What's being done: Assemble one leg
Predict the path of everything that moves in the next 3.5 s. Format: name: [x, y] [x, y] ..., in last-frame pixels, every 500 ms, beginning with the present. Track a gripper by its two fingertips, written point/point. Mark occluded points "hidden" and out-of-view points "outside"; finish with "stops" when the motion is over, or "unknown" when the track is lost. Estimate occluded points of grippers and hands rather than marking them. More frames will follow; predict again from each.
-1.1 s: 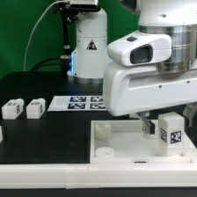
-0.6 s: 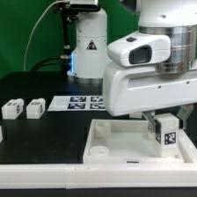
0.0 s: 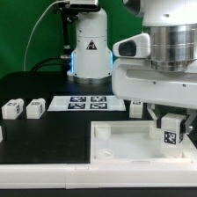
white table leg with markers: [172, 135] [173, 136] [173, 136] [174, 136] [175, 136] [175, 136] [164, 136] [157, 135]
white square tabletop: [139, 143] [139, 143] [139, 143] [139, 143] [139, 143] [137, 142] [129, 140] [124, 140]
gripper: [164, 128]/[181, 131] [168, 126]/[179, 133] [166, 125]/[183, 136] [156, 126]/[195, 133] [159, 129]/outside [165, 129]/[188, 129] [164, 129]/[182, 130] [143, 125]/[157, 132]

